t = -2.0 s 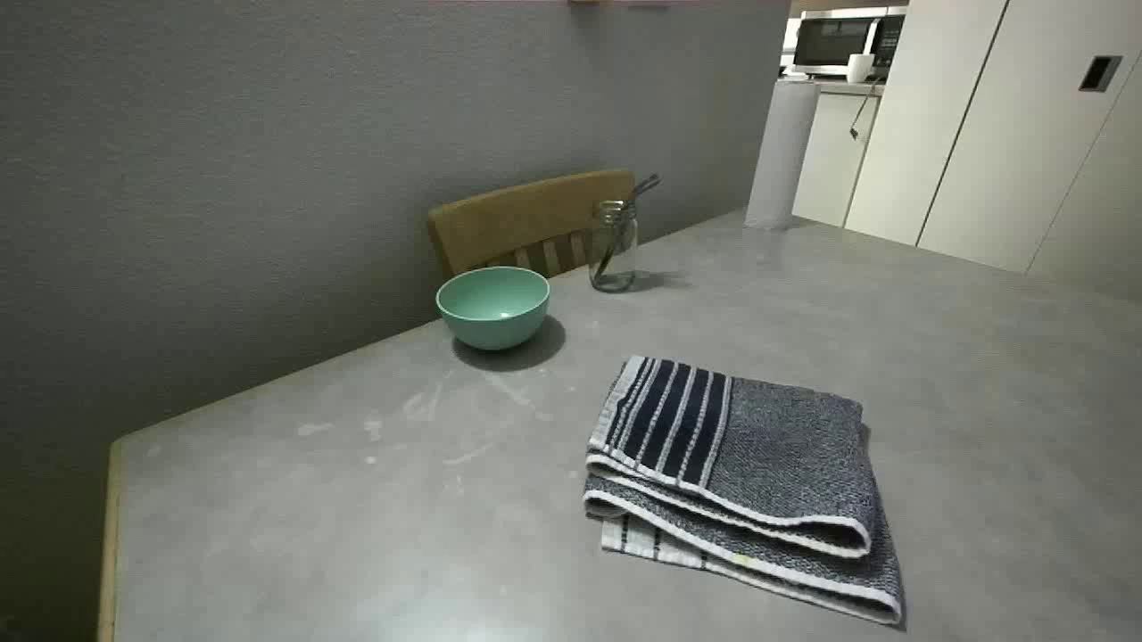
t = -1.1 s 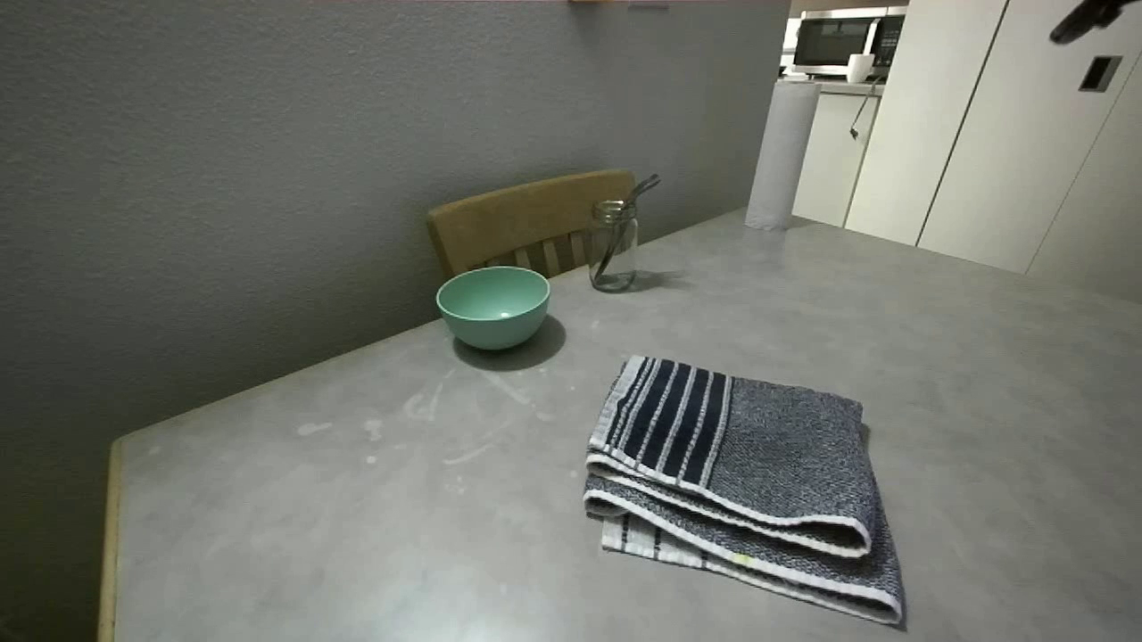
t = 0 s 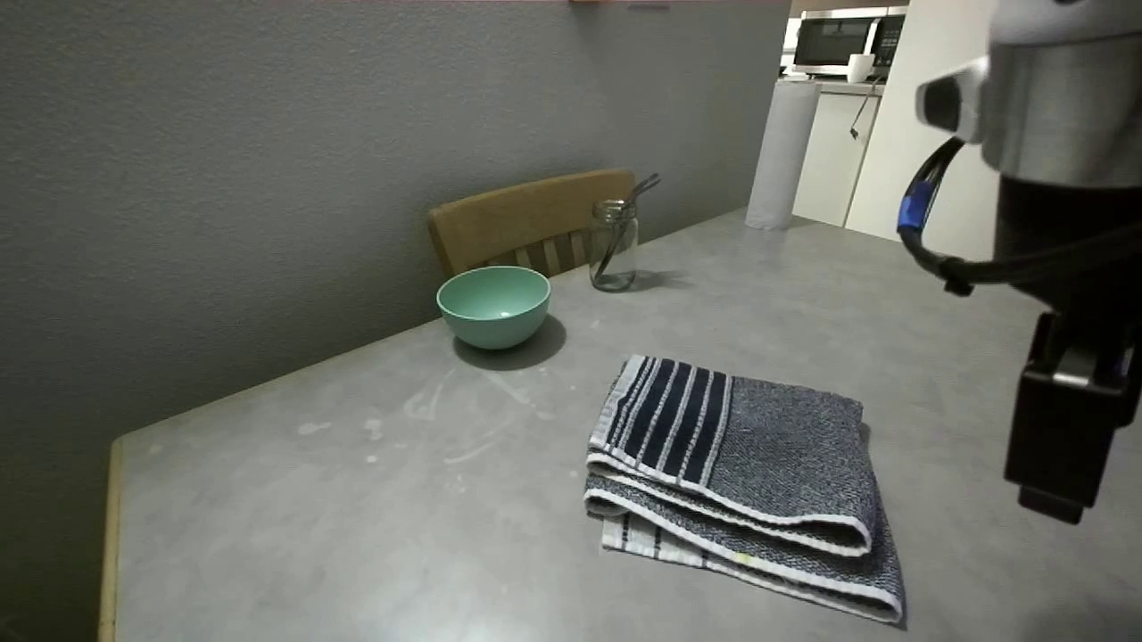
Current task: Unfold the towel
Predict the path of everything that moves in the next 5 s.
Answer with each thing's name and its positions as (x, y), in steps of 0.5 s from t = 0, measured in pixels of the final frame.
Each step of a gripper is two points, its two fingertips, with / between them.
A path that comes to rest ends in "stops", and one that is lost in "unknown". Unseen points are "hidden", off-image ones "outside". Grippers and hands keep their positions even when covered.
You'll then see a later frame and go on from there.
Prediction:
gripper: (1079, 388)/(1049, 498) (1046, 416)/(1025, 531) (1026, 393)/(1002, 508) (930, 348)/(894, 456) (812, 403)/(782, 506) (804, 415)/(774, 517) (805, 435)/(779, 542) (803, 436)/(778, 538) (786, 447)/(762, 548) stops

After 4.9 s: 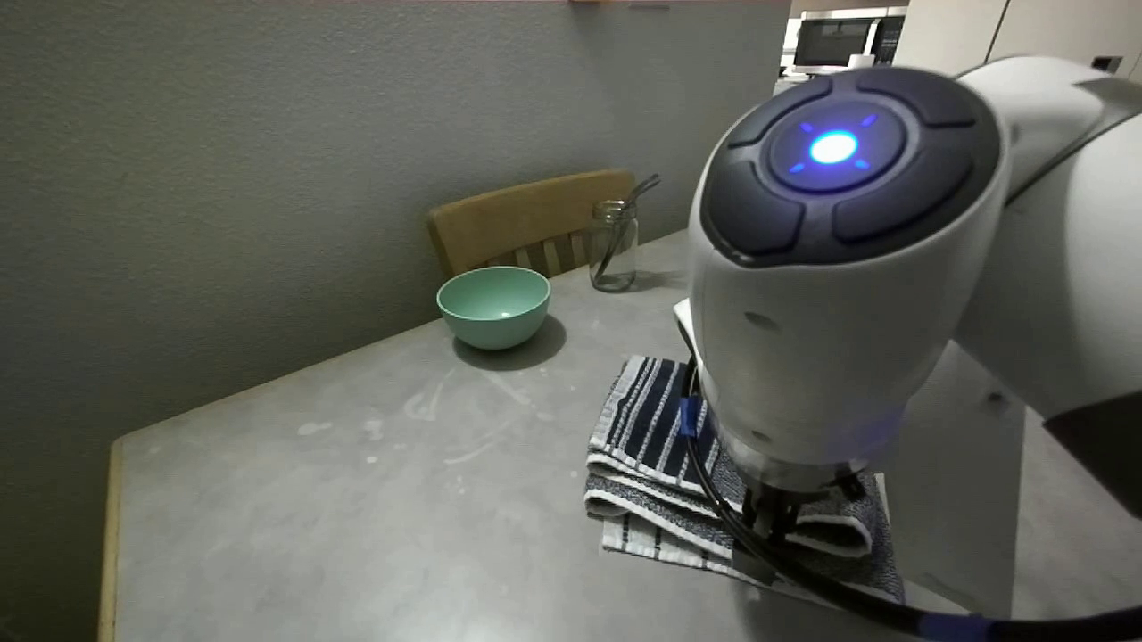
blue-gray striped towel: (744, 478) (746, 475) (748, 473) (746, 469) (741, 466) (739, 463) (745, 457) (840, 448) (904, 435) (936, 426) (927, 395)
gripper: (786, 448)/(761, 546) (789, 448)/(766, 543) (780, 476)/(770, 522) (760, 478)/(757, 497) (748, 479)/(748, 482) (748, 470)/(748, 473) (765, 389)/(764, 392) (887, 271)/(886, 274) (991, 230)/(989, 233) (1018, 230)/(1016, 233) (988, 197)/(986, 199)

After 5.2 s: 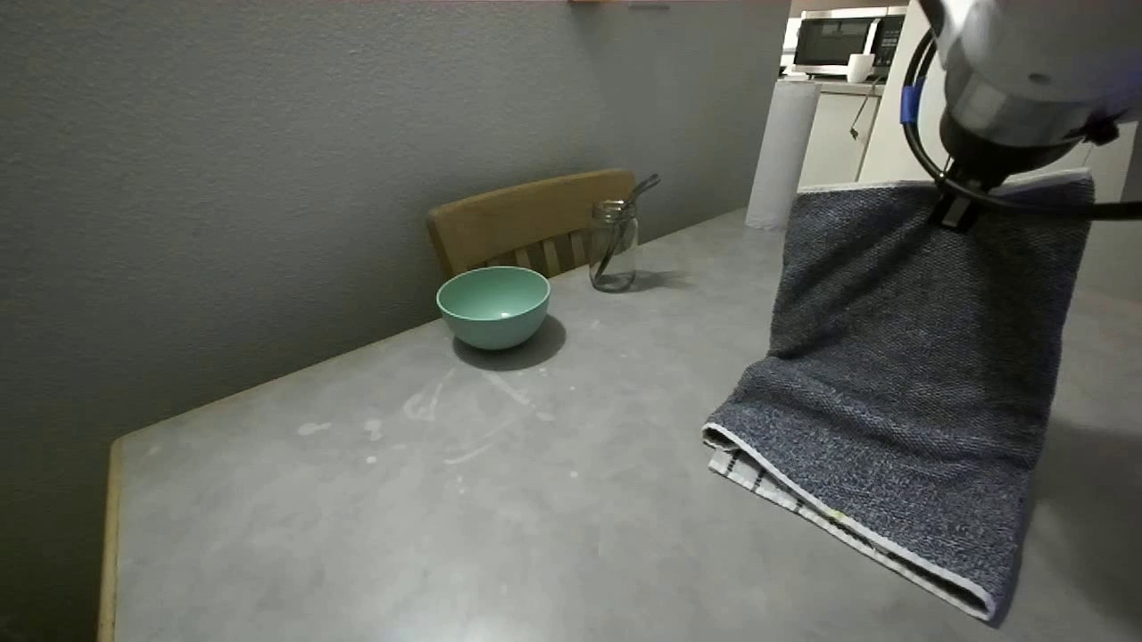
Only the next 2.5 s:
blue-gray striped towel: (917, 378) (923, 381) (937, 372) (920, 410) (915, 419) (915, 419)
gripper: (957, 194)/(955, 196) (963, 200)/(961, 203) (985, 202)/(984, 204) (1008, 195)/(988, 233) (1083, 226)/(1038, 308) outside

